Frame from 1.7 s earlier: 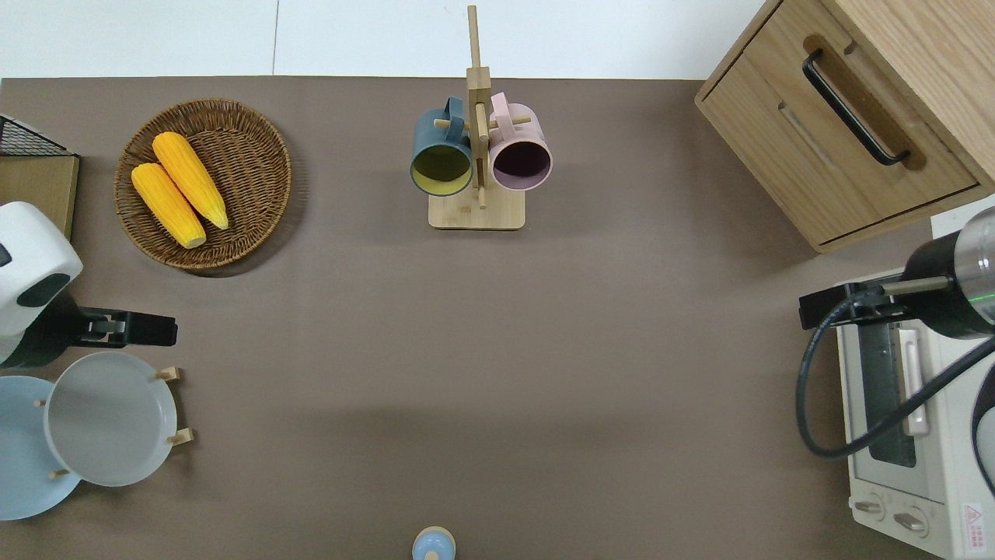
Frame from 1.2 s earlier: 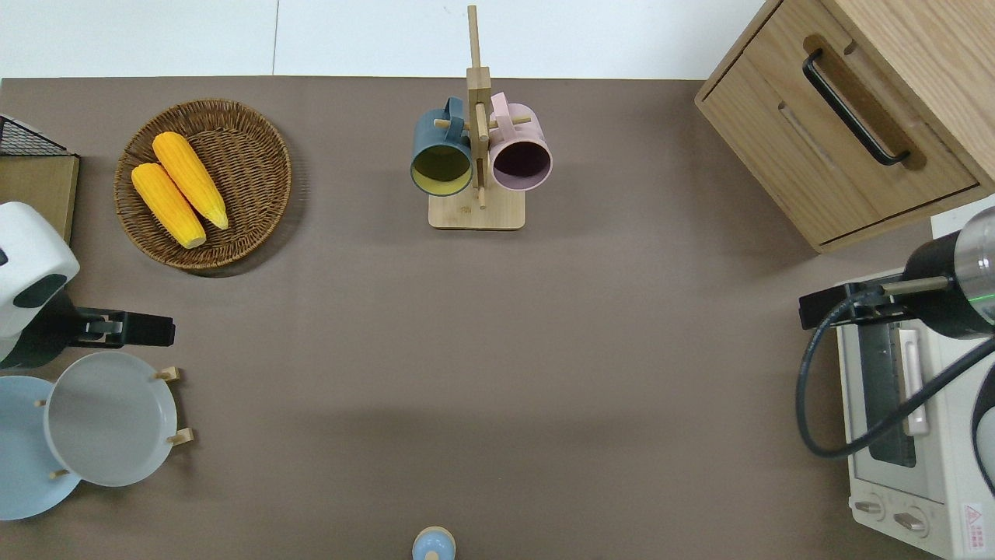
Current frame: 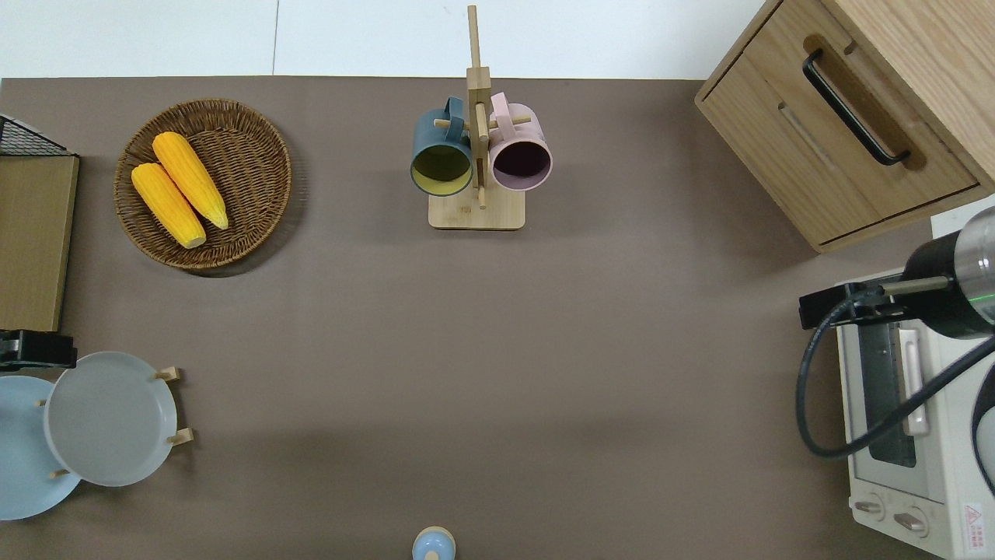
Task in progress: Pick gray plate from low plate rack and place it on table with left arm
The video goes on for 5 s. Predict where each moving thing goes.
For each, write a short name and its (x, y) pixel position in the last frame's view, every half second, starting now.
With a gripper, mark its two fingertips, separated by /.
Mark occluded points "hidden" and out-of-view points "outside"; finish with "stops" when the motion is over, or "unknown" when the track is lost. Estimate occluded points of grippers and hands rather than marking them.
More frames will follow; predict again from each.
gray plate: (110, 418) (110, 418) (110, 418) (110, 418) (111, 418) (113, 418) (115, 417) (108, 418) (99, 420) (103, 422) (145, 423)
robot's left gripper: (71, 361)/outside (65, 381)/outside (77, 399)/outside (88, 418)/(11, 431) (107, 422)/(35, 434) (117, 423)/(48, 434) (98, 427)/(78, 431) (91, 428)/(83, 429) (82, 429)/(74, 430) (69, 433)/(60, 434) (121, 434)/(113, 435)

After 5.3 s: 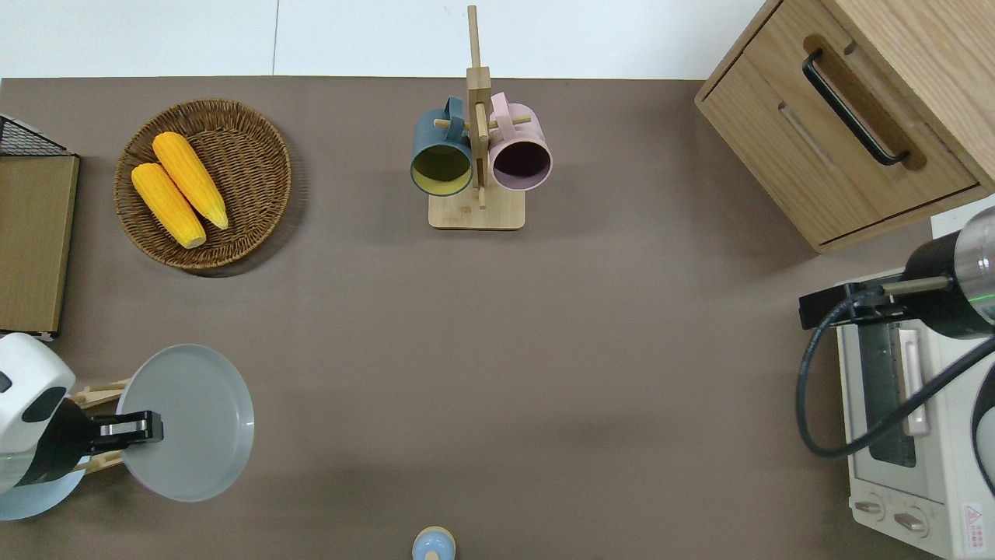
gray plate: (185, 423) (228, 430) (271, 436) (291, 438) (296, 437) (295, 433) (298, 430) stops
robot's left gripper: (166, 433)/(159, 435) (223, 437)/(217, 438) (258, 443)/(253, 443) (269, 442)/(264, 441) (270, 440)/(265, 439) (282, 437)/(249, 434) (266, 425)/(219, 419) (233, 399)/(176, 397) (187, 377)/(116, 378) (137, 376)/(56, 374) (146, 364)/(61, 356)

